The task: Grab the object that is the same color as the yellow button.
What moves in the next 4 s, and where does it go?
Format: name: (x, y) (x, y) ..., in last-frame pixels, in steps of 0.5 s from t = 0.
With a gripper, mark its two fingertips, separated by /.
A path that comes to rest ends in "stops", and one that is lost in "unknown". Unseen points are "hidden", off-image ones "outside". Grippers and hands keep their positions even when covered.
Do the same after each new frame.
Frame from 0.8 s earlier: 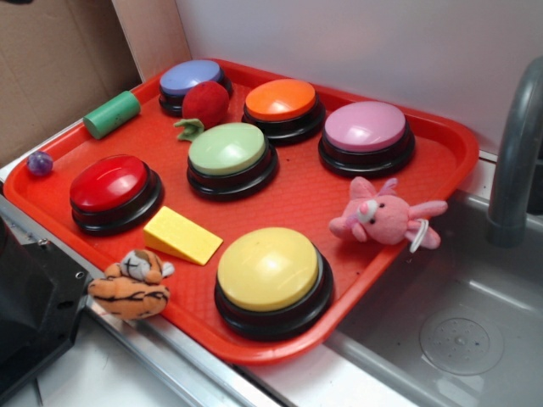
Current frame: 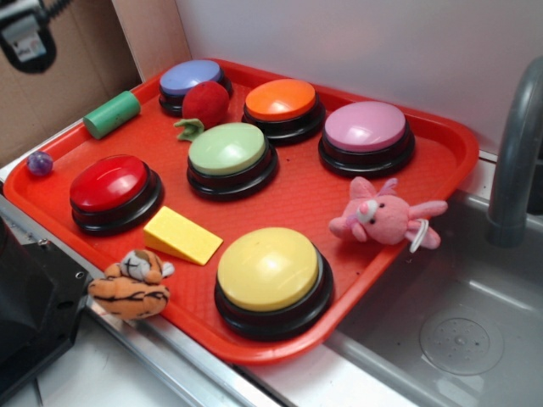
yellow wedge block: (181, 237) (181, 237) (181, 237) (181, 237) (181, 237) (183, 236) (187, 234) (162, 178) (143, 103)
robot's right gripper: (43, 24)/(57, 55) (129, 86)/(110, 135) (189, 145)/(136, 191) (207, 184)/(148, 226) (208, 204)/(150, 248) (209, 216)/(156, 256) (200, 217)/(164, 247) (178, 156)/(150, 191) (147, 86)/(148, 120)

